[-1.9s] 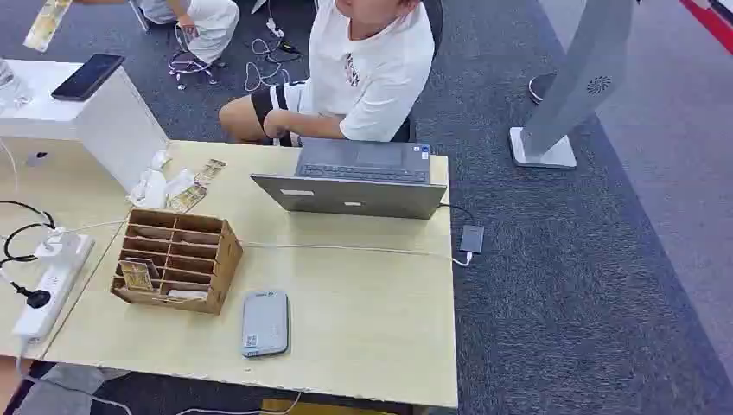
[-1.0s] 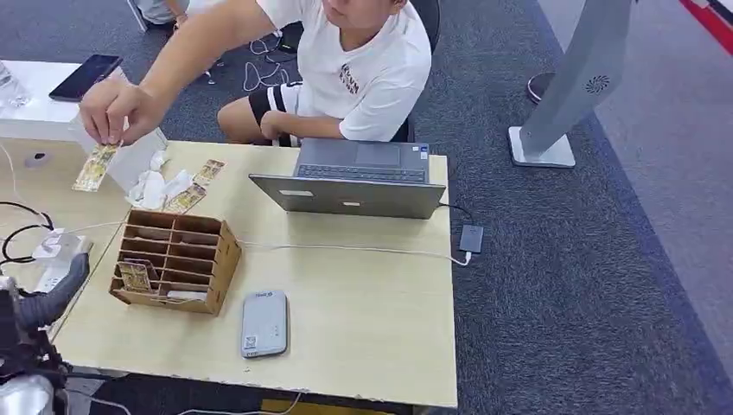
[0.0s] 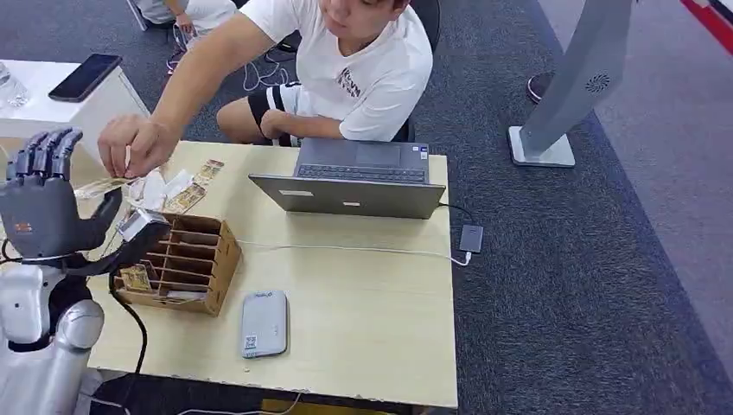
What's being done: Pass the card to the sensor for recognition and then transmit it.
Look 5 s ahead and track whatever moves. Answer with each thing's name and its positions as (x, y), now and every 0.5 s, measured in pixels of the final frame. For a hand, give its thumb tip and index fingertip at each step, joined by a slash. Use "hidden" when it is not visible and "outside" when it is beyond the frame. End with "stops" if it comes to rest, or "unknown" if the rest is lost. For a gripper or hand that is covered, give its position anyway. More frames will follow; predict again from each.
robot hand: (117, 191)/(78, 133) (119, 172)/(117, 163) (165, 214)/(166, 205) (211, 257)/(216, 247) (242, 289)/(249, 281) (252, 308)/(260, 302) (258, 323)/(265, 316) (253, 287)/(259, 279) (183, 182)/(184, 173) (138, 127)/(137, 115) (136, 139)/(134, 114)
human hand on the left: (131, 174)/(119, 177) (156, 163)/(147, 149) (202, 146)/(192, 140) (247, 130)/(238, 131) (275, 120)/(266, 125) (275, 120)/(266, 125) (275, 120)/(266, 125) (266, 115)/(256, 122) (266, 83)/(259, 91) (163, 95)/(153, 89) (159, 115)/(149, 108)

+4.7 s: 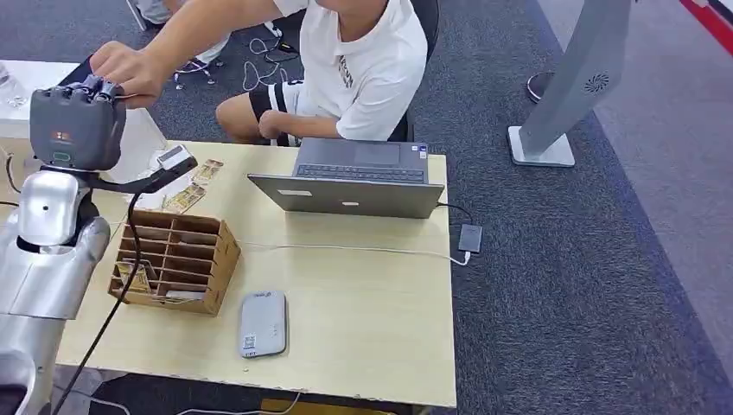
robot hand: (120, 104)/(118, 92) (146, 162)/(145, 128) (171, 220)/(172, 165) (176, 269)/(188, 206) (175, 287)/(193, 224) (193, 292)/(205, 229) (204, 322)/(224, 259) (193, 320)/(210, 254) (180, 313)/(194, 246) (173, 316)/(186, 248) (169, 322)/(182, 253)
human hand on the left: (123, 100)/(111, 88) (183, 125)/(174, 121) (244, 151)/(236, 154) (261, 142)/(251, 149) (269, 115)/(260, 123) (274, 114)/(265, 122) stops

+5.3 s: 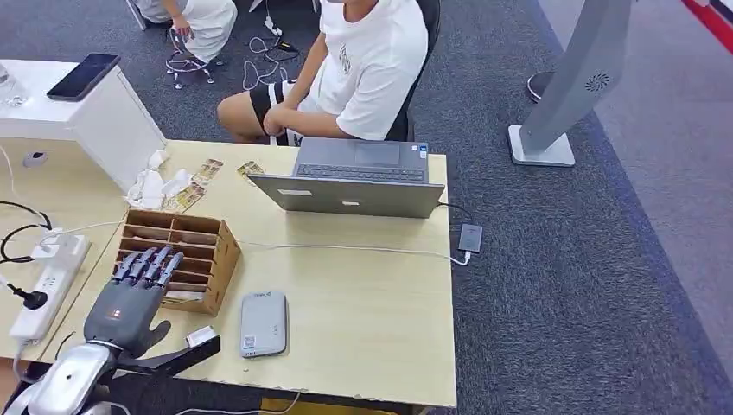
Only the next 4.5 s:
yellow printed card: (174, 299) (170, 300) (171, 298) (184, 273) (182, 222) (167, 162) (158, 126) hidden hidden hidden
robot hand: (167, 324)/(180, 256) (158, 311)/(162, 286) (157, 301)/(158, 291) (161, 279)/(162, 269) (154, 231)/(153, 221) (139, 172)/(137, 160) (129, 136)/(127, 124) outside outside outside
human hand on the left: (275, 116)/(266, 123) (275, 116)/(266, 123) (275, 116)/(266, 123) (246, 92)/(240, 101) (207, 89)/(202, 98) (173, 109)/(169, 118) (158, 143)/(152, 152) (168, 201)/(159, 208) (179, 259)/(166, 264) (186, 293)/(171, 298)

